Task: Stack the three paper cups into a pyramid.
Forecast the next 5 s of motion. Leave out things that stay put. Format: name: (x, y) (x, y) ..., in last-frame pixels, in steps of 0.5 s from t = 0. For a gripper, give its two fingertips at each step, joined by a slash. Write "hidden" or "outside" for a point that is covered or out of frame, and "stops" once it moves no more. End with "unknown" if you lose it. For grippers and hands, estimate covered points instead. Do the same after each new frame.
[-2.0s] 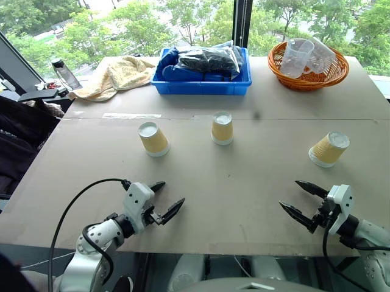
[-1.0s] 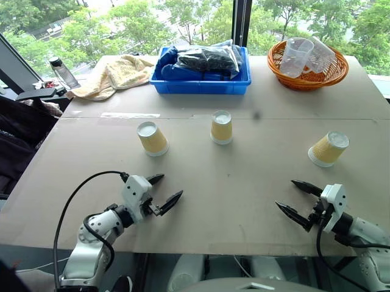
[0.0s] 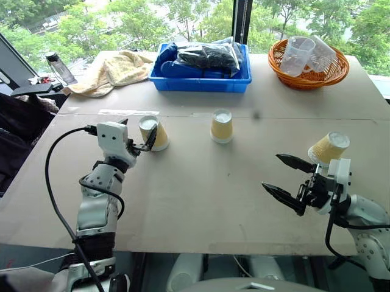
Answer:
yellow paper cup: (154, 133) (154, 130) (154, 129) (155, 130) (152, 129) (157, 130) (202, 162) (221, 180) (219, 180) (217, 180) (213, 181)
yellow paper cup: (221, 127) (221, 127) (221, 127) (221, 127) (221, 127) (221, 127) (218, 126) (216, 125) (216, 125) (214, 125) (209, 125)
yellow paper cup: (328, 150) (327, 148) (327, 148) (327, 148) (327, 148) (329, 148) (325, 147) (323, 146) (322, 145) (320, 144) (314, 141)
left gripper: (127, 119)/(157, 124) (138, 115)/(158, 120) (138, 115)/(155, 119) (134, 116)/(160, 123) (140, 118)/(168, 126) (146, 119)/(167, 125) (197, 147)/(211, 164) (217, 159)/(228, 185) (179, 146)/(193, 171) (130, 131)/(148, 152) (124, 126)/(142, 148)
right gripper: (275, 155)/(261, 182) (274, 153)/(260, 180) (273, 152)/(258, 179) (272, 150)/(256, 177) (271, 148)/(256, 175) (270, 148)/(254, 176) (282, 157)/(265, 183) (286, 157)/(269, 182) (269, 138)/(251, 160) (237, 113)/(220, 131) (218, 109)/(202, 126)

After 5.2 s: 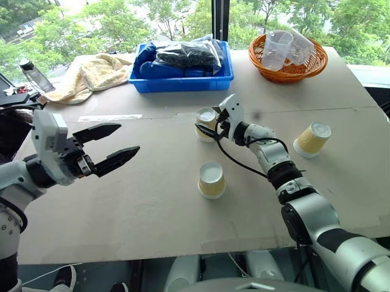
yellow paper cup: (207, 125) (222, 136) (247, 155) (247, 182) (243, 185) (247, 187) (250, 190) (250, 190) (248, 187) (241, 182) (241, 182)
left gripper: (121, 125)/(140, 147) (144, 128)/(159, 154) (181, 134)/(188, 165) (193, 148)/(191, 181) (194, 150)/(189, 183) (195, 137)/(191, 171) (197, 129)/(193, 163) (195, 141)/(188, 177) (192, 151)/(181, 189) (193, 149)/(183, 186) (199, 140)/(190, 178)
right gripper: (210, 108)/(194, 123) (228, 121)/(213, 135) (255, 139)/(240, 155) (254, 165)/(240, 183) (249, 165)/(235, 187) (279, 149)/(262, 173) (288, 156)/(270, 181) (264, 173)/(250, 199) (255, 170)/(241, 191) (255, 163)/(239, 183) (283, 146)/(263, 165)

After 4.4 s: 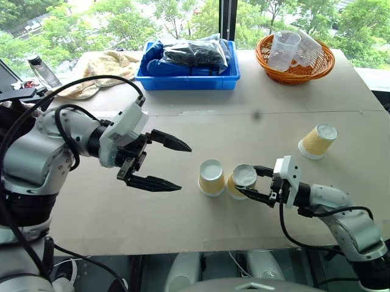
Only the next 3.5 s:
yellow paper cup: (317, 142) (317, 142) (317, 142) (318, 142) (318, 142) (318, 141) (282, 136) (244, 150)
left gripper: (192, 150)/(182, 188) (198, 142)/(189, 180) (203, 134)/(196, 172) (208, 126)/(203, 163) (210, 118)/(211, 152) (209, 115)/(213, 148) (198, 123)/(201, 155) (184, 137)/(182, 170)
right gripper: (249, 167)/(235, 186) (278, 149)/(258, 168) (306, 132)/(281, 151) (329, 119)/(301, 136) (331, 123)/(304, 132) (328, 127)/(307, 131) (292, 121)/(272, 131) (252, 131)/(232, 151)

